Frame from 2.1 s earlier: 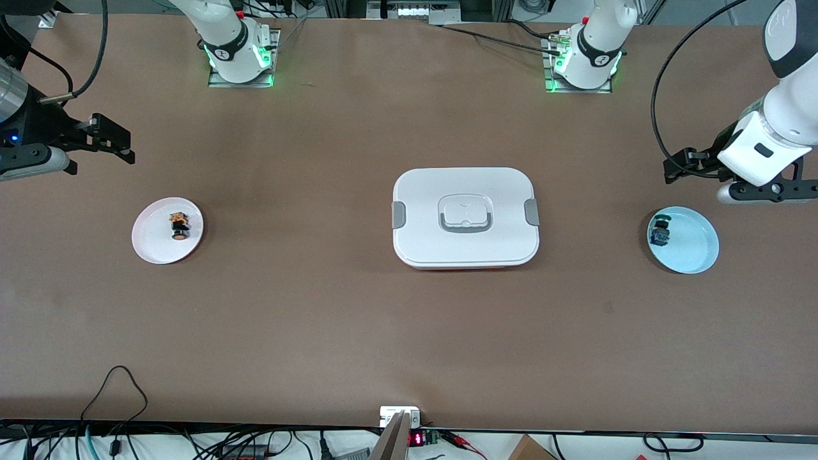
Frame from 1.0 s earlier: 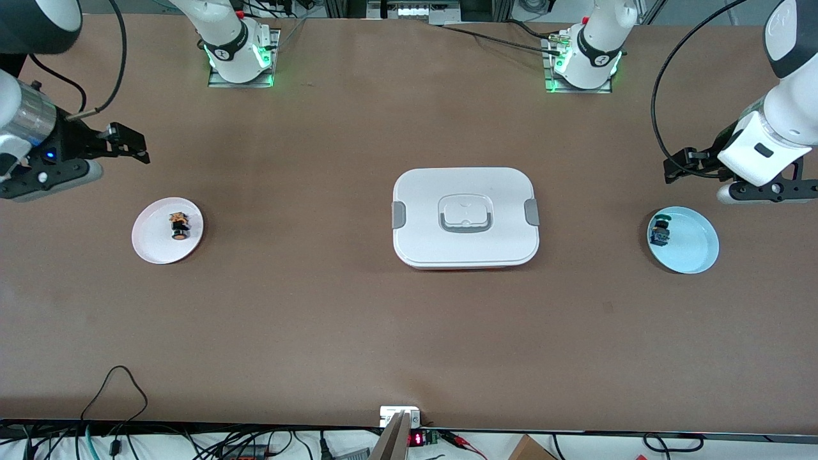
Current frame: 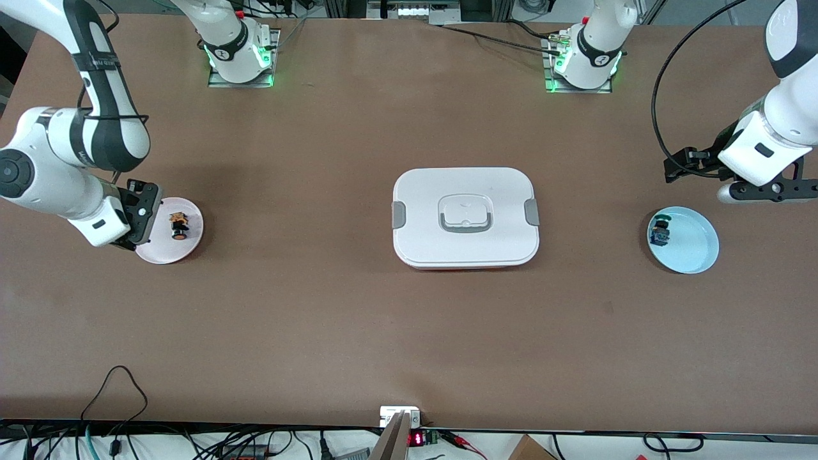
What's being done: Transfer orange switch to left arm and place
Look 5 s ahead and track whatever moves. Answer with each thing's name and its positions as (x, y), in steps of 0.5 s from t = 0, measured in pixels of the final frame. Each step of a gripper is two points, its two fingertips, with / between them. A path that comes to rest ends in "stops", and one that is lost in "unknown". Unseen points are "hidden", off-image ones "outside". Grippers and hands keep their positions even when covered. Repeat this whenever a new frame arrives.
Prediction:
orange and black switch: (179, 226) (179, 226) (179, 226) (179, 226) (179, 226) (179, 226) (179, 226) (179, 226) (181, 228) (205, 233) (267, 230)
robot's right gripper: (145, 241)/(156, 206) (164, 253)/(165, 220) (173, 256)/(169, 224) (174, 250)/(169, 220) (176, 247)/(171, 217) (179, 244)/(173, 214) (180, 242)/(174, 213) (182, 241)/(177, 216) (181, 244)/(178, 220) (203, 251)/(199, 225) (271, 244)/(269, 215)

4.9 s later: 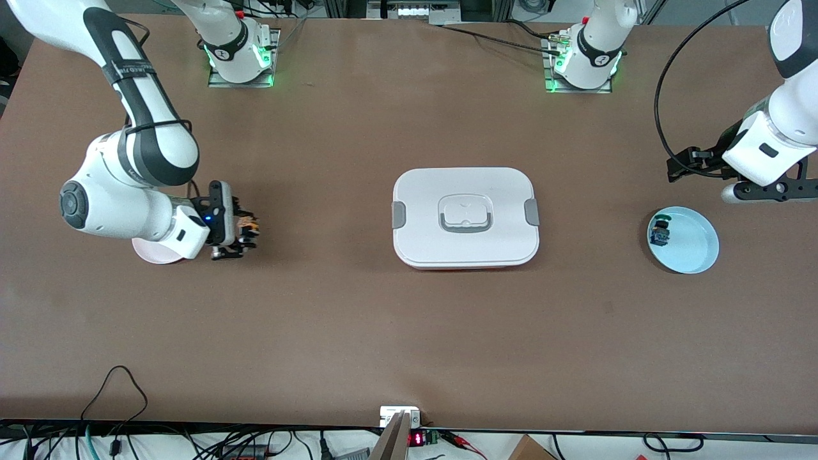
orange and black switch: (248, 234) (315, 219) (373, 200) (430, 174) (435, 178) (442, 175) (442, 175) (442, 175) (442, 175) (449, 182) (496, 199)
robot's left gripper: (671, 178)/(720, 176) (666, 179)/(713, 177) (636, 167)/(670, 165) (628, 155)/(632, 162) (543, 168)/(538, 176) (483, 171)/(480, 182) (451, 156)/(452, 169) (439, 160)/(438, 169) (438, 160)/(438, 170) (442, 165)/(442, 174) (492, 184)/(497, 196)
robot's right gripper: (249, 246)/(247, 218) (319, 235)/(319, 203) (378, 218)/(379, 182) (436, 192)/(436, 152) (440, 196)/(441, 157) (447, 192)/(447, 154) (448, 191)/(448, 153) (447, 194)/(447, 157) (446, 197)/(446, 156) (408, 218)/(410, 164) (313, 223)/(307, 168)

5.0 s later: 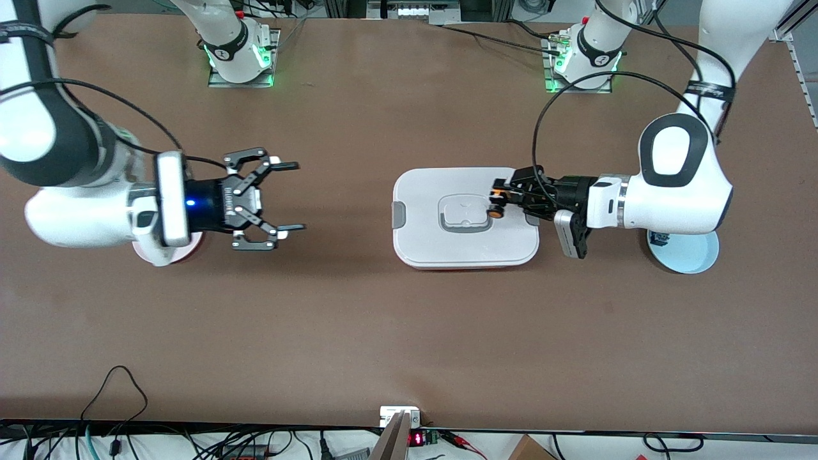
orange and black switch: (497, 199) (553, 208) (620, 227) (671, 245) (700, 250) (698, 250) (693, 250) stops
robot's left gripper: (492, 184)/(498, 196) (553, 194)/(562, 208) (626, 211)/(635, 226) (683, 234)/(688, 250) (713, 243)/(714, 258) (699, 243)/(700, 257) (703, 236)/(701, 262) (725, 212)/(729, 250) (713, 189)/(737, 222) (704, 185)/(745, 200) (706, 199)/(752, 198)
robot's right gripper: (311, 224)/(305, 168) (232, 223)/(235, 169) (150, 212)/(169, 163) (96, 192)/(139, 157) (86, 167)/(137, 155) (105, 176)/(154, 170) (99, 175)/(149, 169) (92, 176)/(143, 171) (90, 165)/(140, 161) stops

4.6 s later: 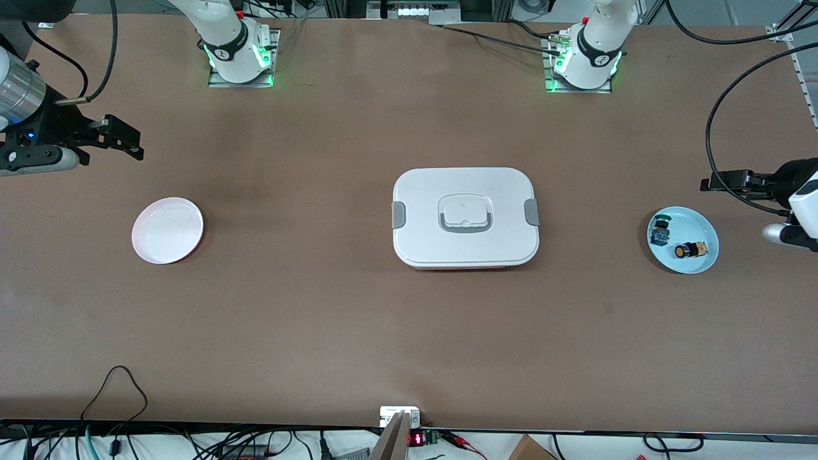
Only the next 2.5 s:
robot's left gripper: (703, 186)/(745, 194) (703, 193)/(750, 192) (686, 177)/(731, 177) stops

